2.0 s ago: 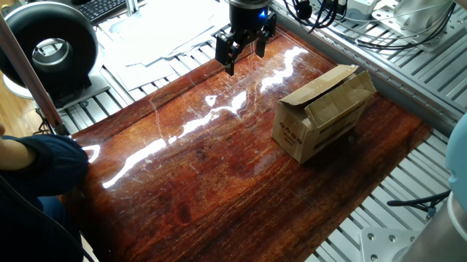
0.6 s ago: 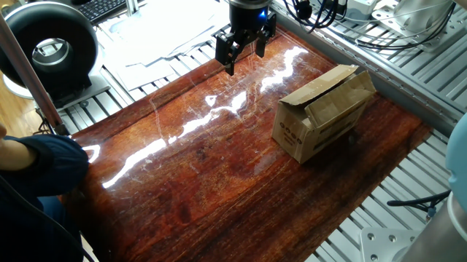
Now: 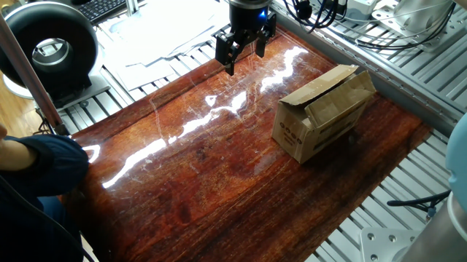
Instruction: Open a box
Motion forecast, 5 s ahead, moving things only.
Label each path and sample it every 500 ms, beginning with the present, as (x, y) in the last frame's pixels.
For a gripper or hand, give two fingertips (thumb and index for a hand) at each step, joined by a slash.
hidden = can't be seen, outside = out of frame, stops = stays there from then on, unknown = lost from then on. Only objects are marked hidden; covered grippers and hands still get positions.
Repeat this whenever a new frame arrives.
human hand: outside outside outside outside outside outside outside outside (267, 114)/(316, 135) (269, 108)/(312, 127) (277, 110)/(322, 119)
gripper: (232, 70)/(260, 55) (232, 70)/(260, 55) (247, 74)/(248, 74) (250, 80)/(250, 80) (262, 75)/(262, 75) (285, 63)/(286, 63) (301, 58)/(301, 57) (302, 57)/(302, 56) (301, 54)/(301, 54) (303, 55)/(303, 55) (310, 62)/(310, 61)

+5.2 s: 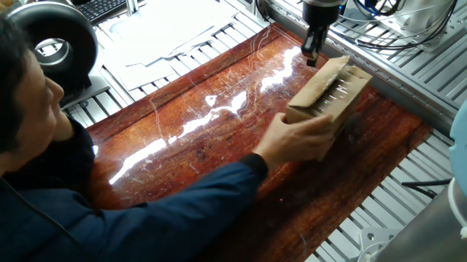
human hand: (281, 114)/(331, 117) (283, 122)/(329, 122) (245, 176)/(276, 174) (188, 250)/(204, 241) outside outside outside outside outside outside outside
gripper: (312, 64)/(312, 64) (319, 69)/(319, 69) (329, 69)/(329, 69) (334, 70)/(334, 70) (329, 67)/(330, 67) (323, 69)/(323, 69) (324, 72)/(325, 72) (336, 75)/(336, 75) (351, 79)/(351, 79) (358, 84)/(358, 84) (349, 89)/(349, 88)

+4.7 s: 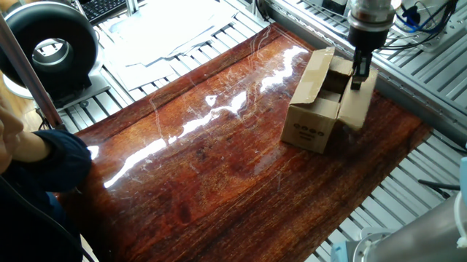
brown cardboard box: (325, 100) (314, 98) (319, 99) (324, 98) (324, 97) (322, 97) (323, 97) stops
gripper: (354, 88)/(354, 88) (346, 88)/(346, 88) (351, 87)/(351, 86) (352, 81)/(352, 81) (336, 76)/(336, 76) (322, 72)/(322, 72) (309, 66)/(309, 66) (295, 65)/(296, 64) (288, 71)/(288, 70) (287, 79)/(287, 79) (291, 84)/(291, 83)

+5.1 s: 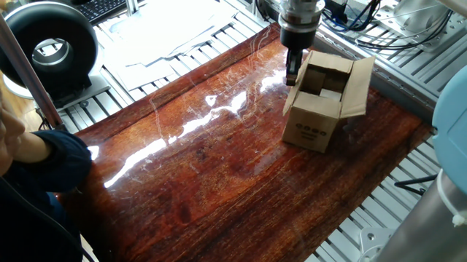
brown cardboard box: (325, 100) (323, 98) (323, 96) (324, 96) (328, 95) (336, 95) (333, 92) (333, 89) (333, 89) (333, 91) (334, 93)
human hand: outside outside (213, 209)/(242, 210) (266, 115)/(289, 112) (300, 107)/(310, 109) (309, 109)/(323, 105) (283, 125)/(300, 117) (244, 155)/(256, 151) outside outside outside
gripper: (292, 83)/(292, 83) (299, 67)/(299, 67) (308, 64)/(308, 63) (318, 71)/(318, 71) (322, 71)/(322, 71) (324, 62)/(324, 62) (324, 47)/(323, 46) (319, 37)/(318, 36) (314, 40)/(314, 40) (311, 41)/(311, 41) (310, 52)/(310, 52)

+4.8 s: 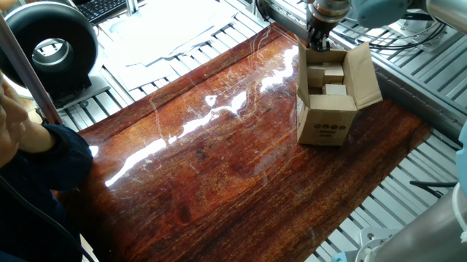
gripper: (310, 47)/(310, 47) (311, 51)/(311, 51) (316, 42)/(316, 41) (321, 57)/(321, 57) (322, 76)/(322, 76) (321, 85)/(321, 85) (320, 95)/(320, 95) (320, 99)/(320, 99) (322, 96)/(322, 96) (324, 93)/(324, 93) (326, 96)/(326, 96)

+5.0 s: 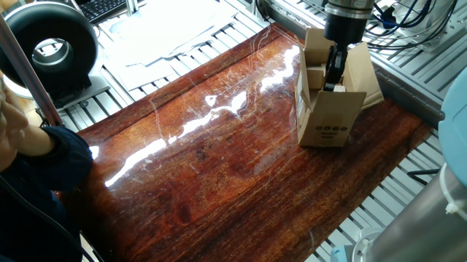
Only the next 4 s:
gripper: (326, 96)/(326, 96) (326, 103)/(326, 102) (329, 105)/(329, 105) (329, 107)/(329, 107) (322, 111)/(322, 111) (318, 112)/(318, 112) (322, 98)/(322, 98) (306, 79)/(306, 79) (282, 76)/(282, 76)

